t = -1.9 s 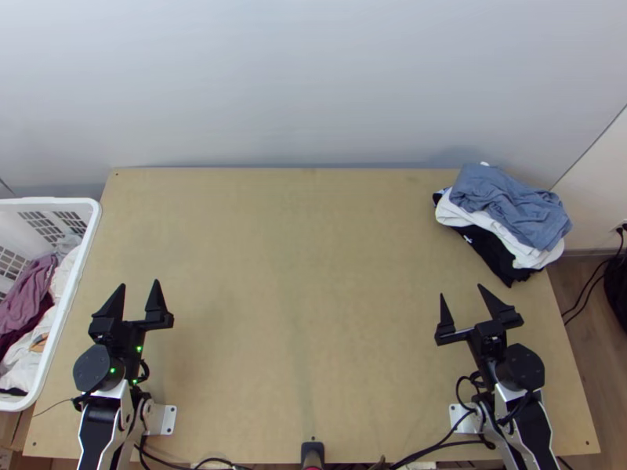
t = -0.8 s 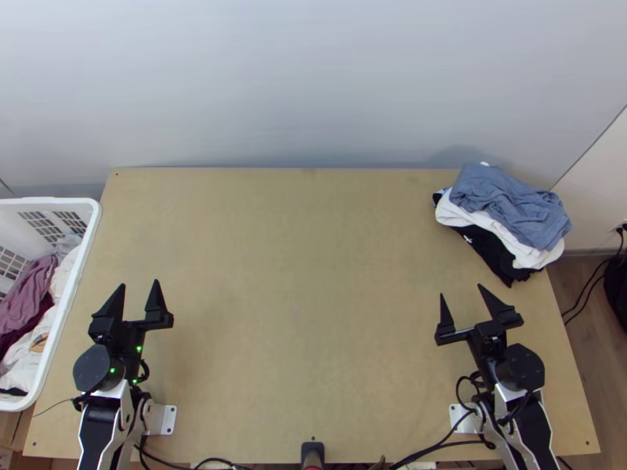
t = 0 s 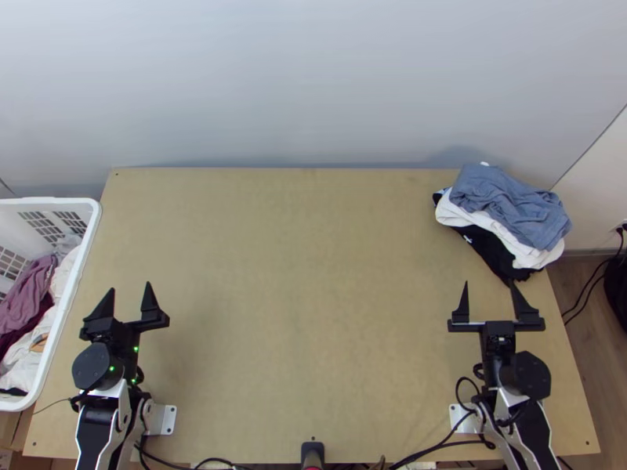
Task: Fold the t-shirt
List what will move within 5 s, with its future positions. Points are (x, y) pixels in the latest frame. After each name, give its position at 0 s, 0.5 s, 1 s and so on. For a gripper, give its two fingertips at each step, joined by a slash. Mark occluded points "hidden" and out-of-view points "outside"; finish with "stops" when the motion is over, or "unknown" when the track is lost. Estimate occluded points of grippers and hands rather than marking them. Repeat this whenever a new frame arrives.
white printed t-shirt: (37, 338) (37, 338) (37, 338) (37, 338) (37, 338) (37, 337) (36, 321) (32, 278) (89, 259) (157, 270) (225, 285)
robot's left gripper: (121, 291)/(157, 286) (87, 273)/(130, 266) (21, 245)/(57, 222) outside/(2, 278) (23, 360)/(34, 330) (41, 358)/(44, 350) (15, 323)/(15, 323) outside (130, 203)/(130, 203) (272, 256)/(272, 256) (359, 277)/(363, 279)
robot's right gripper: (465, 280)/(512, 278) (478, 267)/(529, 264) (478, 240)/(528, 240) (475, 240)/(523, 242) (473, 242)/(521, 243) (474, 245)/(522, 246) (479, 238)/(528, 241) (497, 218)/(550, 224) (509, 212)/(565, 219) (514, 215)/(569, 223) (509, 222)/(562, 230)

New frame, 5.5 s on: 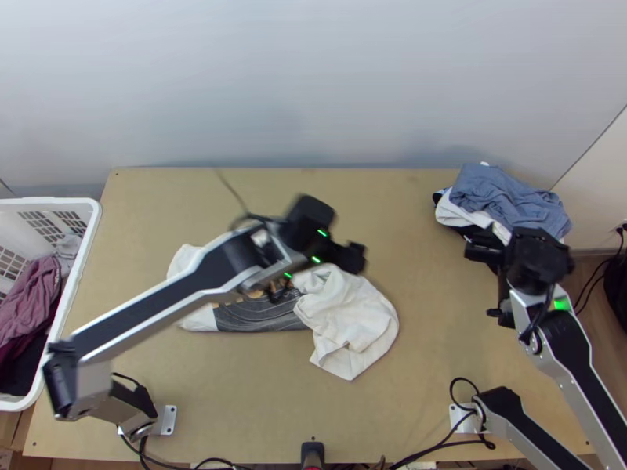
white printed t-shirt: (288, 300) (288, 300) (288, 300) (288, 300) (280, 294) (238, 265) (195, 226) (244, 265) (278, 299) stops
robot's left gripper: (327, 231)/(364, 244) (215, 225)/(251, 224) (158, 251)/(190, 241) (159, 267)/(188, 257) (178, 260)/(178, 260) (102, 172)/(102, 172) (128, 87)/(128, 87) (329, 243)/(336, 248) (315, 259)/(350, 284) (210, 225)/(247, 229) (158, 242)/(191, 236)
robot's right gripper: (488, 219)/(538, 226) (406, 222)/(448, 220) (332, 228)/(370, 219) (284, 216)/(320, 208) (307, 197)/(343, 194) (354, 173)/(394, 172) (377, 174)/(418, 175) (409, 174)/(450, 180) (413, 188)/(454, 195) (341, 232)/(378, 226) (289, 263)/(322, 254)

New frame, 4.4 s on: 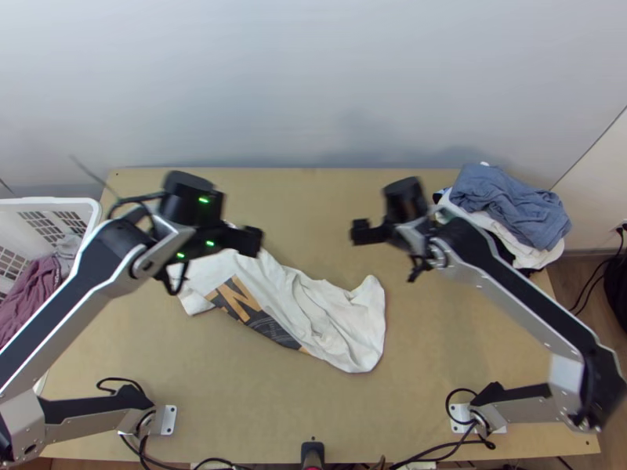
white printed t-shirt: (278, 299) (278, 299) (278, 299) (280, 292) (291, 258) (310, 245) (312, 245) (306, 209) (299, 173) (298, 209) (304, 234)
robot's left gripper: (229, 226)/(266, 234) (162, 238)/(196, 232) (145, 254)/(177, 245) (142, 258)/(174, 248) (150, 256)/(182, 247) (176, 252)/(207, 246) (200, 242)/(204, 241) (169, 199)/(169, 199) (80, 116)/(80, 116) (49, 135)/(49, 135) (140, 177)/(140, 177)
robot's right gripper: (355, 223)/(393, 219) (298, 258)/(331, 248) (265, 280)/(296, 273) (282, 269)/(283, 269) (343, 203)/(344, 203) (404, 194)/(405, 194) (409, 197)/(410, 197) (424, 168)/(424, 168) (467, 123)/(468, 123) (511, 117)/(512, 117) (442, 151)/(443, 152)

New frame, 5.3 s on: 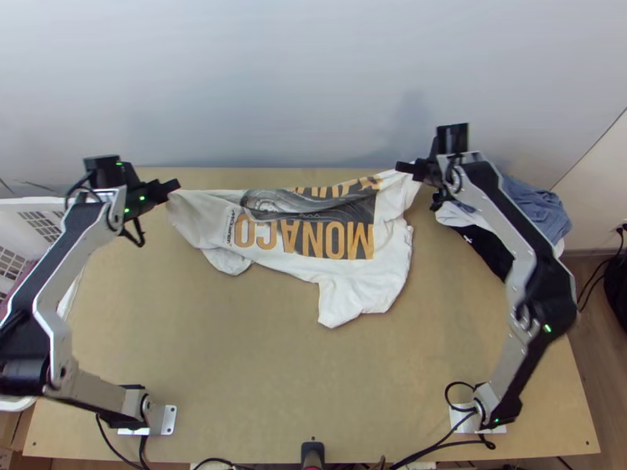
white printed t-shirt: (313, 239) (313, 241) (313, 241) (313, 241) (314, 239) (312, 236) (305, 235) (298, 236) (281, 216) (287, 202) (316, 214)
robot's left gripper: (163, 189)/(167, 187) (165, 196)/(192, 184) (205, 247)/(235, 248) (223, 264)/(249, 270) (236, 266)/(236, 266) (214, 238)/(214, 238) (206, 238)/(206, 238) (197, 239)/(197, 239) (155, 203)/(155, 203) (69, 123)/(69, 123) (78, 174)/(78, 174)
robot's right gripper: (419, 168)/(420, 168) (406, 169)/(434, 178) (411, 171)/(444, 184) (400, 209)/(436, 215) (387, 241)/(416, 245) (376, 291)/(405, 292) (360, 305)/(383, 305) (356, 293)/(357, 293) (398, 210)/(398, 210) (492, 122)/(492, 122) (526, 129)/(527, 129)

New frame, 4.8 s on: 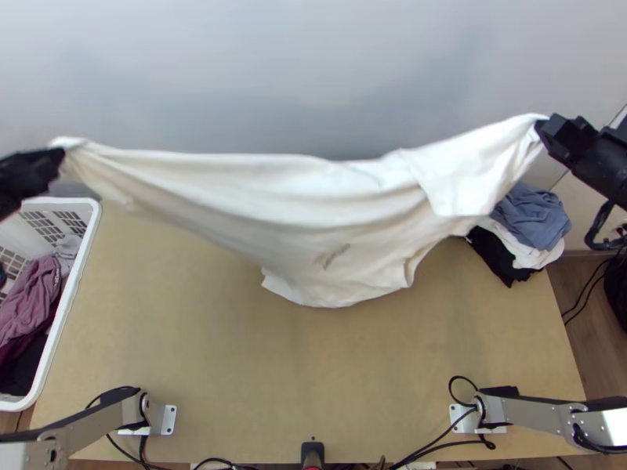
white printed t-shirt: (315, 207) (319, 226) (307, 237) (301, 239) (296, 234) (294, 232) (291, 227) (286, 220) (276, 205) (272, 178) (283, 183)
robot's left gripper: (61, 148)/(61, 148) (114, 202)/(114, 202) (157, 209)/(157, 209) (176, 191)/(176, 191) (171, 145)/(171, 145) (175, 138)/(175, 138) (179, 140)/(179, 140) (175, 147)/(175, 147) (155, 140)/(155, 140) (102, 103)/(102, 103) (88, 121)/(88, 121)
robot's right gripper: (536, 119)/(536, 119) (492, 124)/(492, 124) (428, 144)/(429, 145) (383, 160)/(411, 173) (300, 255)/(330, 245) (261, 303)/(287, 282) (274, 292)/(294, 278) (301, 259)/(301, 259) (340, 188)/(340, 187) (435, 111)/(436, 111) (463, 130)/(464, 130)

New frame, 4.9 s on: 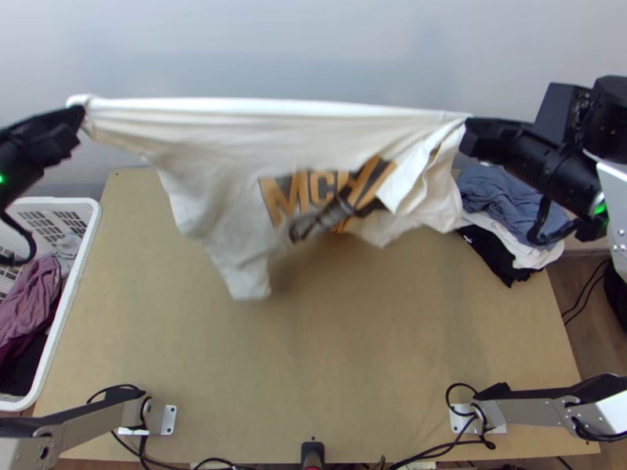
white printed t-shirt: (281, 174) (293, 218) (304, 262) (306, 269) (306, 267) (306, 266) (306, 265) (306, 265) (309, 258) (303, 208) (299, 166)
robot's left gripper: (71, 104)/(71, 104) (172, 188)/(172, 188) (213, 232)/(234, 227) (222, 254)/(248, 251) (235, 243)/(236, 243) (223, 193)/(243, 186) (225, 209)/(249, 201) (235, 222)/(250, 219) (235, 198)/(235, 198) (173, 124)/(173, 124) (79, 43)/(79, 43)
robot's right gripper: (473, 116)/(474, 116) (409, 202)/(410, 202) (394, 239)/(395, 239) (397, 225)/(397, 226) (398, 221)/(399, 221) (397, 222)/(397, 222) (395, 223)/(396, 223) (397, 225)/(397, 225) (403, 204)/(404, 204) (430, 145)/(430, 146) (477, 64)/(478, 64)

